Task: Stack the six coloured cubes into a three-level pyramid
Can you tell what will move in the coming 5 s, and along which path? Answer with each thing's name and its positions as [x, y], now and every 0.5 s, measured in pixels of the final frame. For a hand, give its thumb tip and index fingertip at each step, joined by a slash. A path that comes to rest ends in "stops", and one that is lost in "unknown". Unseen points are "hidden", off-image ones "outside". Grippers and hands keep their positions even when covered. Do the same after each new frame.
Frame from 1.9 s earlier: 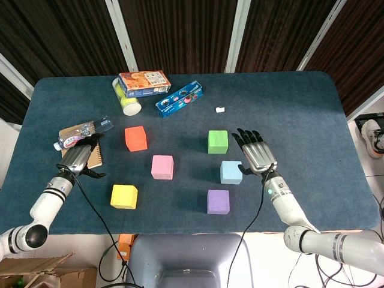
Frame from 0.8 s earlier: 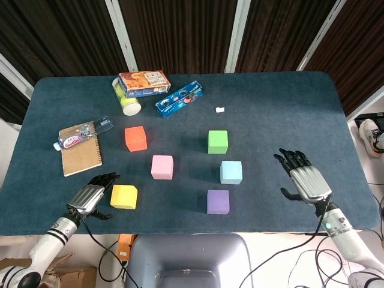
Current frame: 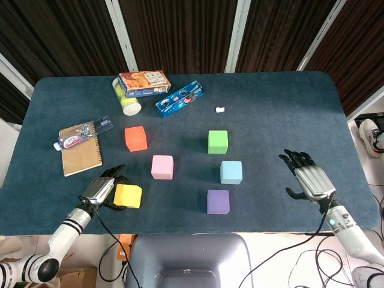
yellow cube: [128, 196] [122, 176] [130, 166] [138, 164] [142, 166] [146, 167] stops
orange cube: [136, 139] [136, 139] [136, 139] [138, 138] [141, 138] [143, 138] stops
left robot hand: [125, 207]/[128, 182] [121, 187]/[121, 163] [130, 175]/[129, 152] [138, 173]/[137, 151] [142, 175]/[142, 153] [146, 176]/[148, 153] [148, 175]/[148, 152] [146, 175]/[148, 152] [146, 176]/[148, 154] stops
right robot hand: [286, 188]/[279, 155] [286, 188]/[278, 155] [286, 185]/[279, 152] [287, 185]/[280, 152] [289, 185]/[282, 152] [290, 186]/[284, 153] [292, 186]/[286, 153] stops

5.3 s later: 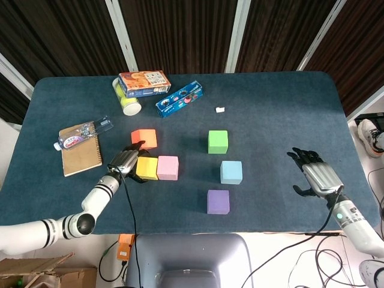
light blue cube: [231, 172] [231, 172] [231, 172] [231, 172] [231, 172] [231, 172] [223, 164] [212, 163] [202, 166] [202, 167] [197, 167]
orange cube: [144, 140] [134, 139] stops
left robot hand: [146, 181]/[149, 154] [132, 179]/[135, 151] [114, 186]/[116, 156] [80, 202]/[82, 168] [59, 213]/[58, 177] [58, 214]/[56, 178] [55, 212]/[52, 177] [52, 212]/[49, 177] [49, 212]/[46, 176] stops
right robot hand: [293, 186]/[287, 153] [291, 188]/[285, 154] [287, 185]/[281, 152] [266, 181]/[259, 149] [242, 184]/[235, 154] [238, 182]/[233, 160] [229, 175]/[227, 152] [218, 174]/[216, 150] [208, 176]/[207, 154] [207, 178]/[205, 155] [202, 178]/[200, 155]

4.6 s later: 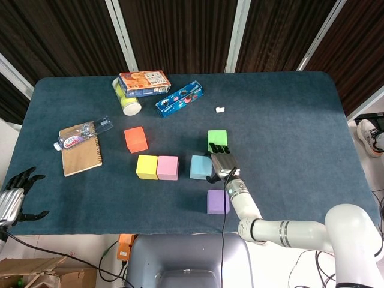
light blue cube: [201, 167] [196, 167] [191, 169] [189, 169] [189, 169] [189, 169] [189, 169] [189, 169] [186, 168] [182, 168] [181, 168]
right robot hand: [206, 178]/[204, 155] [201, 178]/[199, 155] [197, 179]/[194, 155] [198, 179]/[195, 151] [212, 178]/[208, 148] [232, 183]/[225, 170] [221, 182]/[212, 171] [212, 182]/[202, 171] [205, 183]/[196, 170] [200, 184]/[192, 170] [206, 185]/[198, 167]

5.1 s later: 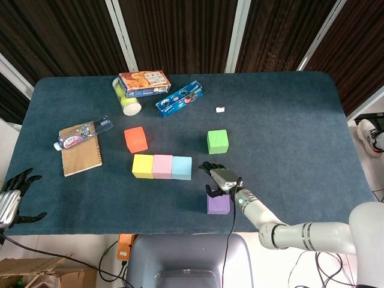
orange cube: [136, 139] [136, 139] [136, 139] [136, 139] [136, 139] [136, 139] [136, 140] [145, 137] [144, 149] [147, 151] [148, 156]
left robot hand: [47, 213]/[42, 176] [46, 207]/[38, 169] [83, 170]/[77, 131] [124, 151]/[121, 122] [134, 146]/[128, 121] [139, 145]/[133, 124] [140, 146]/[135, 127] [147, 146]/[147, 124] [146, 160]/[149, 137] [150, 161]/[150, 138] [152, 165]/[151, 142]
right robot hand: [207, 185]/[199, 167] [222, 187]/[214, 161] [262, 194]/[253, 167] [278, 193]/[269, 167] [284, 192]/[276, 166] [288, 192]/[280, 165] [290, 193]/[283, 166] [290, 196]/[282, 168] [287, 198]/[278, 171] stops

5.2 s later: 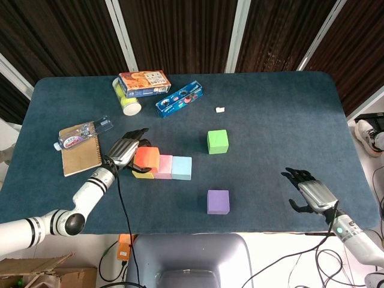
left robot hand: [151, 169]/[151, 146] [152, 168]/[152, 145] [154, 168]/[155, 145] [155, 169]/[156, 146] [154, 169]/[155, 146] [153, 170]/[155, 145] [152, 172]/[156, 142] [120, 181]/[123, 145] [78, 200]/[77, 161] [52, 216]/[49, 176] [44, 222]/[40, 181]
right robot hand: [289, 200]/[281, 173] [290, 200]/[282, 173] [290, 200]/[282, 173] [292, 199]/[284, 173] [292, 199]/[285, 173] [292, 199]/[285, 173] [292, 199]/[285, 172] [279, 203]/[272, 172] [253, 212]/[246, 177] [231, 217]/[226, 183] [222, 216]/[221, 184]

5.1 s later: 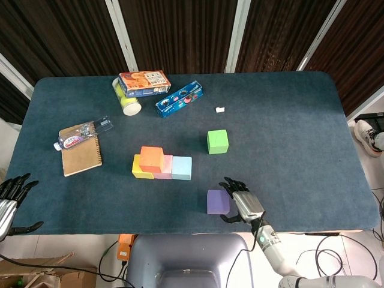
purple cube: [218, 202] [219, 201] [220, 188] [214, 165] [197, 157] [188, 158] [181, 159] [173, 160] [169, 161] stops
left robot hand: [43, 223]/[38, 182] [42, 224]/[37, 183] [38, 225]/[33, 184] [33, 224]/[26, 185] [32, 222]/[26, 184] [32, 222]/[26, 184] [32, 223]/[26, 185] [31, 223]/[24, 185] [28, 224]/[21, 187] stops
right robot hand: [221, 215]/[220, 184] [221, 211]/[221, 186] [222, 199]/[224, 175] [216, 176]/[218, 151] [199, 168]/[202, 143] [189, 167]/[193, 144] [182, 168]/[186, 145] [175, 170]/[178, 147] [170, 170]/[173, 148] stops

